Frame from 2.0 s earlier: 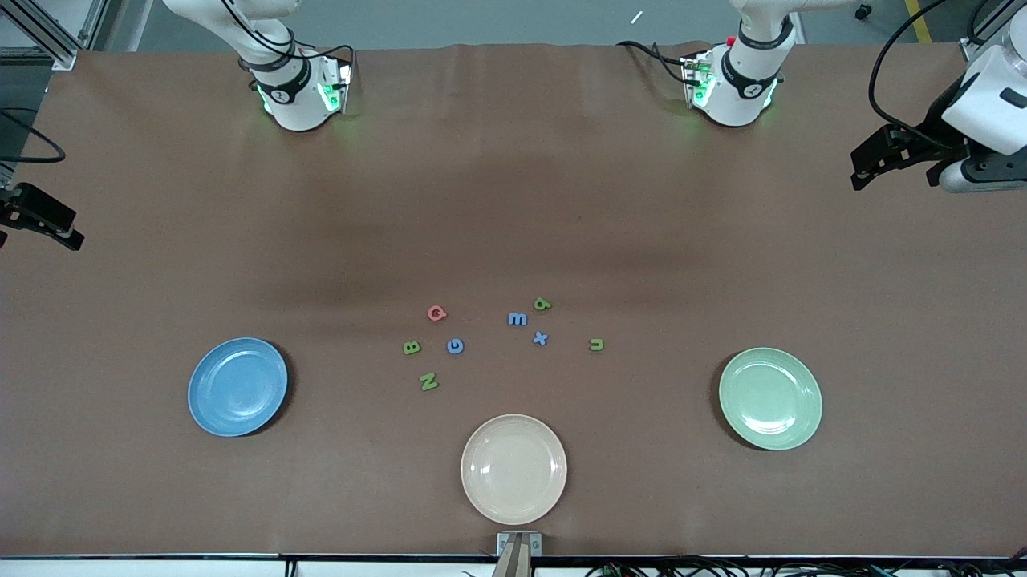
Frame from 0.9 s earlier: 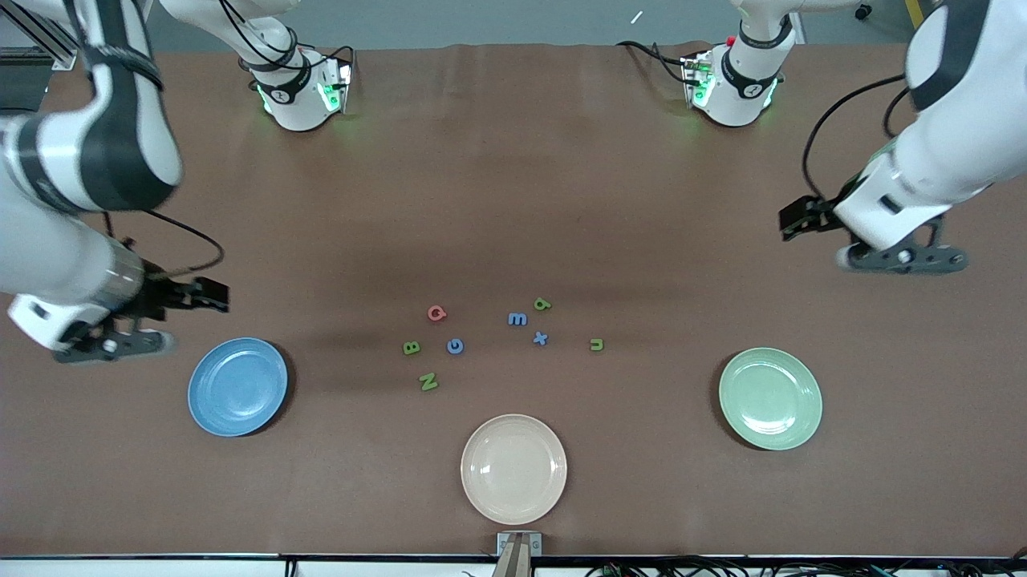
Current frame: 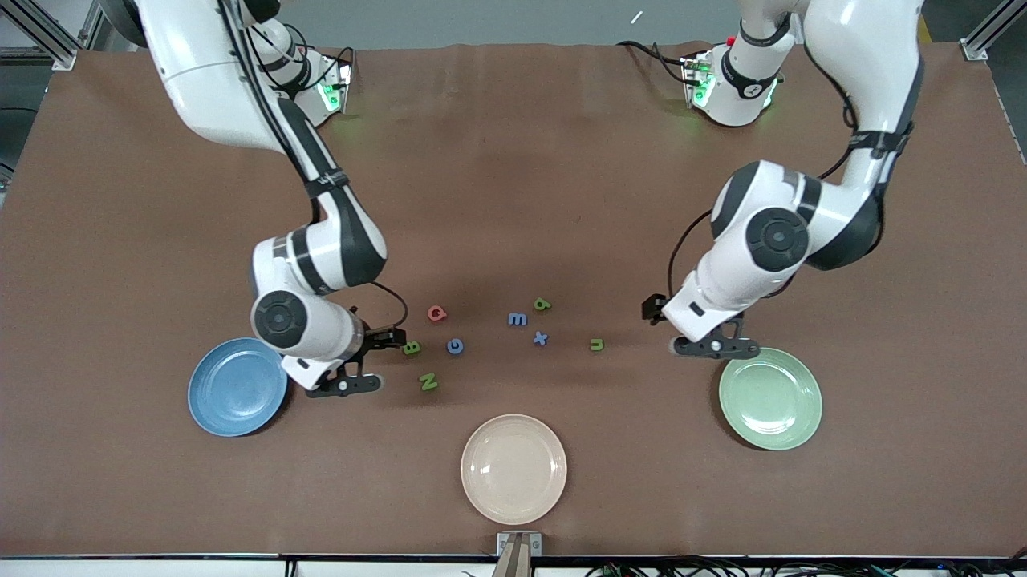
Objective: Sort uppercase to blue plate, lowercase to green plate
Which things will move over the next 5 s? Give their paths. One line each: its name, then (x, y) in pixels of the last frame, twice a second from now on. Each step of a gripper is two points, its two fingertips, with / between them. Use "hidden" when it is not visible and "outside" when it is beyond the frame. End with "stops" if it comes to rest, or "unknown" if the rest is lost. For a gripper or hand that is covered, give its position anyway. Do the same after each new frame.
green letter B: (412, 346) hidden hidden hidden hidden hidden hidden hidden hidden (229, 377) (229, 377)
green letter u: (595, 343) (595, 343) hidden hidden hidden hidden hidden hidden hidden (753, 391) (753, 391)
robot's left gripper: (652, 321)/(700, 323) (610, 328)/(644, 333) (592, 342)/(621, 345) (586, 348)/(611, 348) (587, 347)/(608, 347) (613, 366)/(625, 365) (707, 392)/(720, 390) (755, 393)/(770, 389) (718, 388)/(759, 380) (609, 360)/(650, 346) (550, 343)/(589, 331)
robot's right gripper: (352, 348)/(396, 343) (388, 353)/(429, 347) (393, 352)/(428, 346) (402, 350)/(417, 348) (375, 367)/(390, 365) (281, 390)/(298, 387) (222, 385)/(238, 381) (210, 383)/(242, 375) (275, 374)/(315, 365) (363, 326)/(403, 330) (410, 300)/(445, 313)

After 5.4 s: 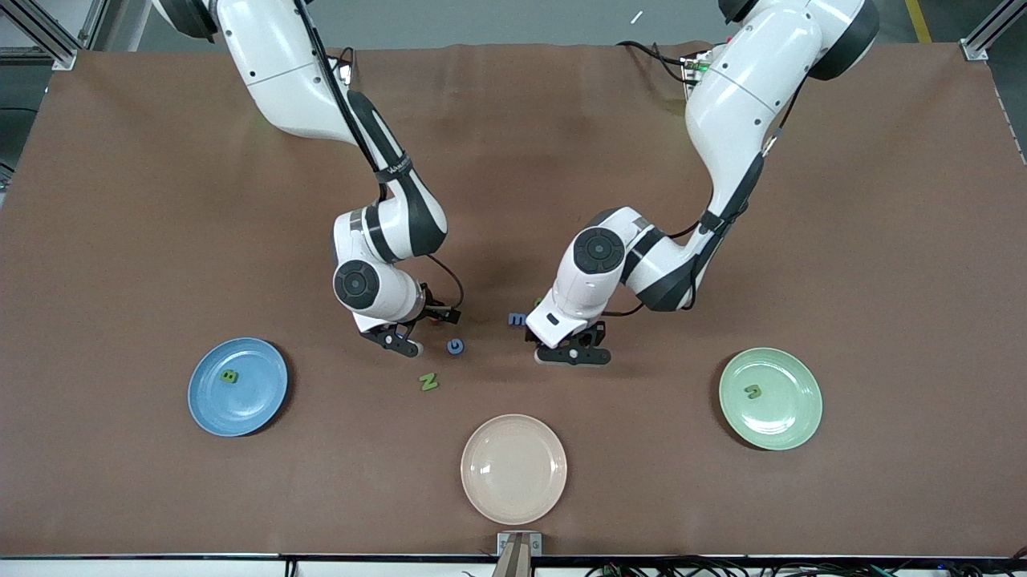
red letter Q: hidden hidden hidden hidden (433, 319) hidden hidden hidden hidden (268, 378) (268, 378)
robot's left gripper: (538, 346)/(575, 348) (530, 345)/(559, 354) (521, 337)/(546, 345) (524, 338)/(547, 346) (528, 339)/(547, 345) (533, 341)/(544, 344) (551, 361)/(564, 364) (625, 405)/(639, 406) (730, 421)/(744, 420) (791, 406)/(804, 405) (770, 394)/(802, 391)
robot's right gripper: (418, 300)/(451, 313) (429, 301)/(455, 311) (429, 304)/(453, 313) (432, 305)/(448, 311) (408, 321)/(424, 327) (280, 361)/(299, 363) (241, 372)/(260, 372) (235, 380)/(271, 378) (295, 383)/(334, 383) (409, 342)/(448, 345) (434, 342)/(471, 343)

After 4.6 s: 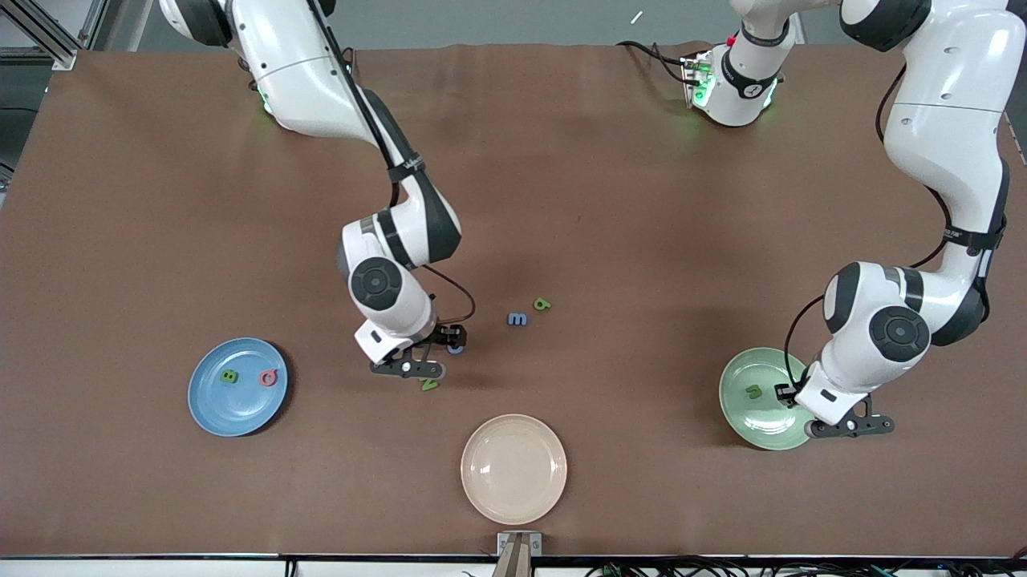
blue letter G: (454, 346) hidden hidden hidden hidden hidden hidden (239, 397) stops
robot's left gripper: (789, 404)/(803, 403) (764, 390)/(801, 386) (676, 358)/(718, 346) (588, 320)/(620, 312) (541, 307)/(566, 293) (535, 308)/(554, 291) (531, 309)/(548, 293) (532, 311)/(549, 296) (537, 311)/(547, 302) (563, 340)/(571, 332) (648, 371)/(657, 362)
robot's right gripper: (417, 341)/(455, 343) (435, 343)/(471, 344) (448, 345)/(463, 345) (393, 373)/(409, 374) (271, 403)/(289, 401) (221, 398)/(238, 394) (224, 400)/(259, 392) (295, 394)/(336, 389) (361, 388)/(402, 385) (414, 382)/(452, 380) (422, 382)/(451, 381)

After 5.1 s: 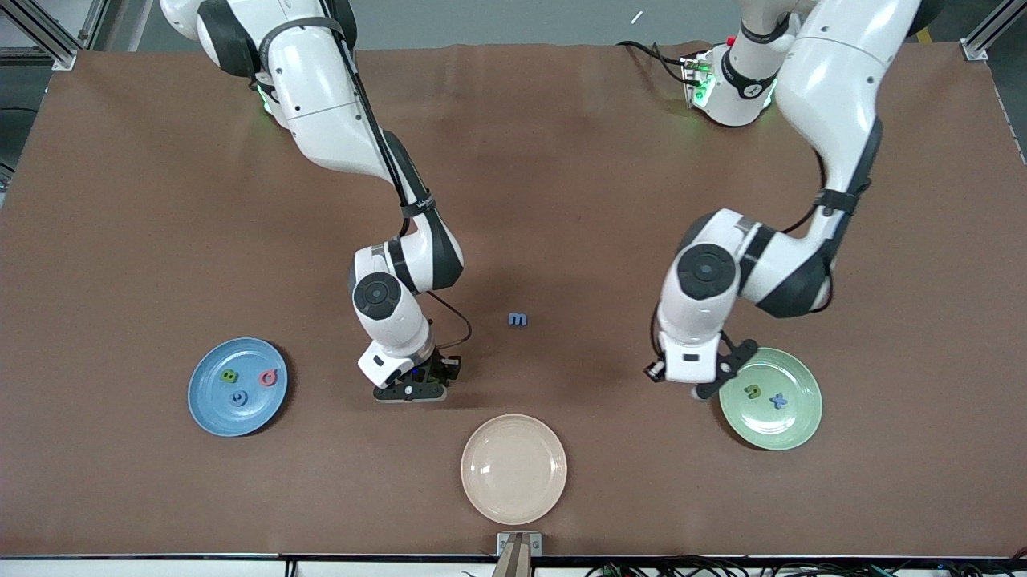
green letter N: hidden hidden (308, 407) (271, 393) hidden hidden (254, 362) stops
robot's left gripper: (664, 374)/(674, 364) (744, 373)/(756, 366) (789, 361)/(800, 355) (776, 369)/(788, 363) (763, 378)/(790, 366) (718, 372)/(759, 359) (607, 335)/(648, 332) (537, 316)/(575, 319) (505, 320)/(539, 321) stops
robot's right gripper: (425, 383)/(447, 382) (420, 387)/(436, 387) (309, 410)/(326, 408) (245, 382)/(261, 377) (237, 363)/(252, 358) (221, 378)/(255, 367) (187, 400)/(234, 383) (140, 372)/(190, 353) (114, 337)/(168, 322) (113, 286)/(173, 279) (93, 251)/(155, 246)

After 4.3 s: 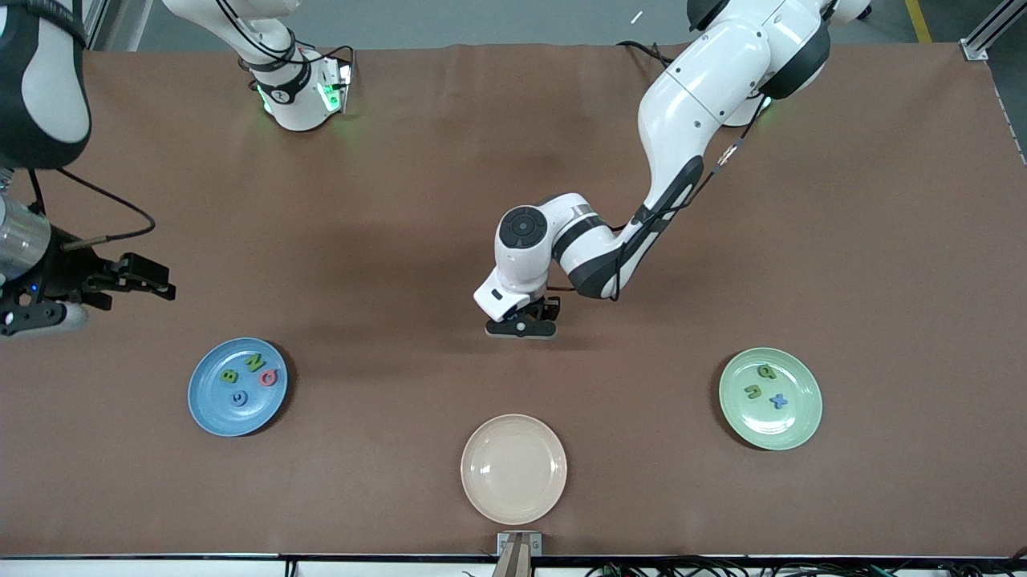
robot's left gripper: (505, 322)/(537, 323) (502, 322)/(533, 324) (504, 323)/(528, 324) (522, 323)/(539, 323) (594, 367)/(614, 364) (719, 410)/(740, 406) (773, 419)/(792, 414) (765, 420)/(783, 415) (770, 431)/(814, 419) (850, 396)/(909, 381) (900, 333)/(963, 313)
robot's right gripper: (114, 303)/(173, 294) (101, 254)/(163, 249) (87, 249)/(150, 245) (84, 248)/(147, 245) (51, 239)/(118, 237) (50, 231)/(117, 229) (39, 226)/(107, 225) (34, 222)/(102, 222) (5, 219)/(75, 221) stops

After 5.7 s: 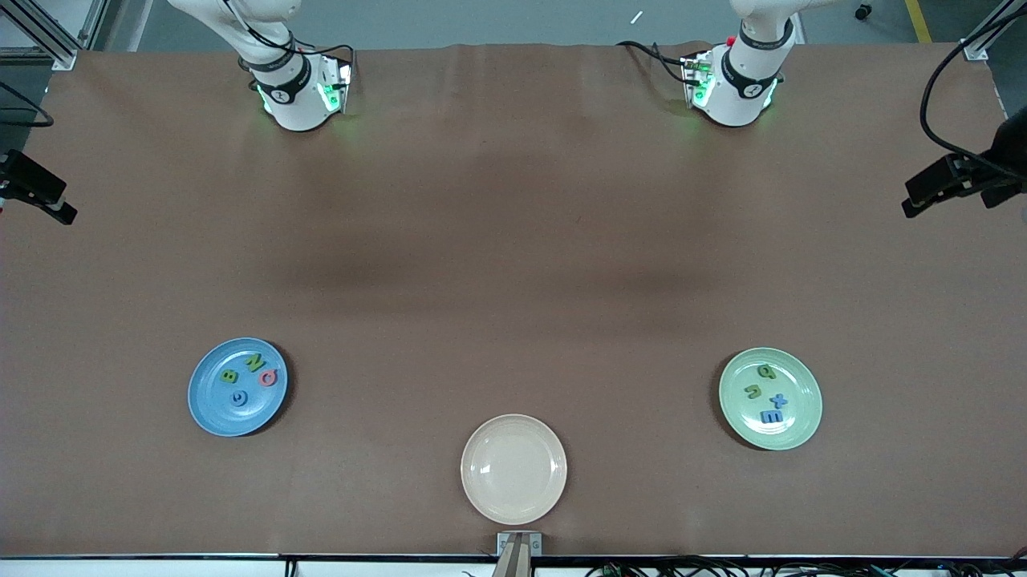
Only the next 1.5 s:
robot's left gripper: (908, 214)/(980, 204) (880, 187)/(949, 180) (864, 181)/(932, 176) (857, 176)/(926, 172)

